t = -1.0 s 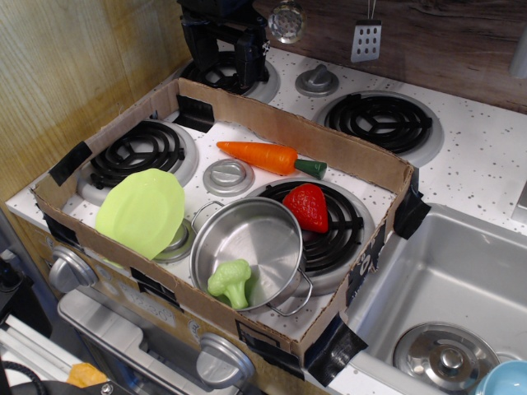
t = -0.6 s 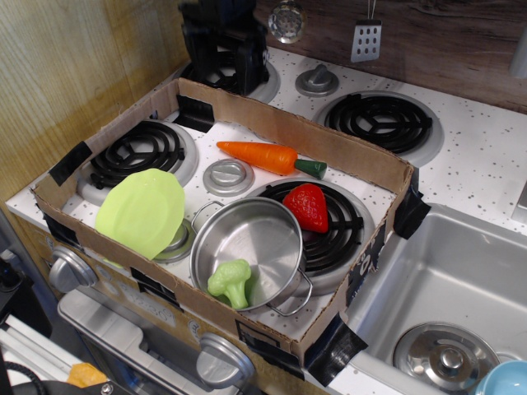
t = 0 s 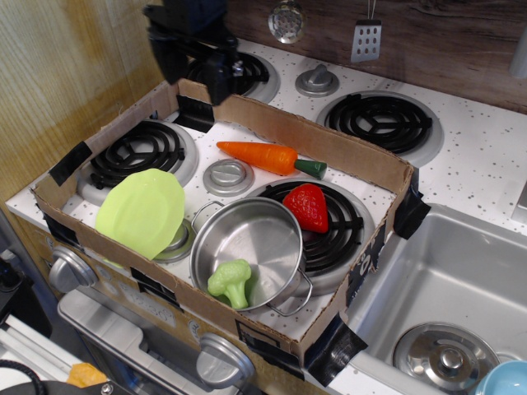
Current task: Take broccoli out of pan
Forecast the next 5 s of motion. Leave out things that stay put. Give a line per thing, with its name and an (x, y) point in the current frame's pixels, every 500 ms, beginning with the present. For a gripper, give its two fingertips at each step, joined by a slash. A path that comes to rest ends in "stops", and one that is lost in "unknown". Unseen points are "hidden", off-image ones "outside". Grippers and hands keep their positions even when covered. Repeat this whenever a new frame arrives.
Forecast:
green toy broccoli: (231, 282) (231, 282) (231, 282) (231, 282) (231, 283) (231, 284) (231, 284) (231, 284) (223, 276) (200, 203) (143, 147)
black robot gripper: (171, 81)/(217, 103) (170, 112)/(219, 137) (203, 171)/(237, 203) (224, 242)/(251, 276) (227, 263)/(254, 297) (227, 269)/(254, 303) (229, 275)/(255, 310) (233, 279)/(254, 312) (226, 276)/(241, 294) (203, 203)/(221, 219) (141, 149)/(154, 163)

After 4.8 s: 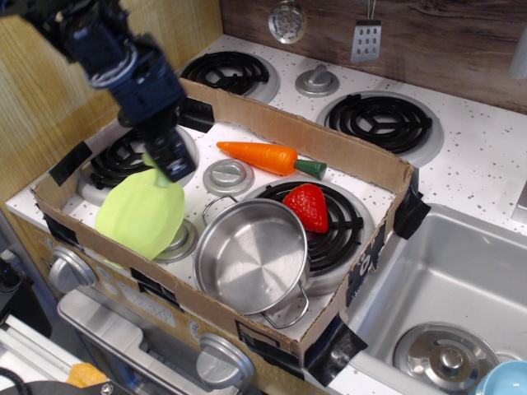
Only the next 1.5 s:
green toy broccoli: (161, 163) (127, 131) (134, 130) (137, 146)
black robot gripper: (161, 164)/(176, 180) (122, 134)/(134, 145) (130, 132)/(142, 144) (133, 146)/(146, 156)

